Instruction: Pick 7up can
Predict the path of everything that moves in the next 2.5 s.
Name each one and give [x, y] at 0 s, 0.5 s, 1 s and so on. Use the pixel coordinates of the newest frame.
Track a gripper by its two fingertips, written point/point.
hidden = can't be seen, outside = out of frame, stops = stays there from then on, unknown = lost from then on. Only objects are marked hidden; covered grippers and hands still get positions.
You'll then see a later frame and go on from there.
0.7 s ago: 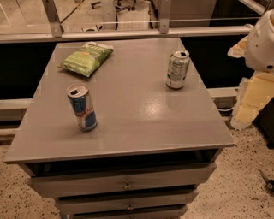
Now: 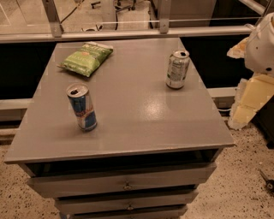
robot gripper: [233, 126]/[228, 54] [218, 118]/[221, 55] [202, 110]/[214, 57] [186, 103]/[205, 59] [173, 99]/[189, 61] [166, 87]/[178, 64]

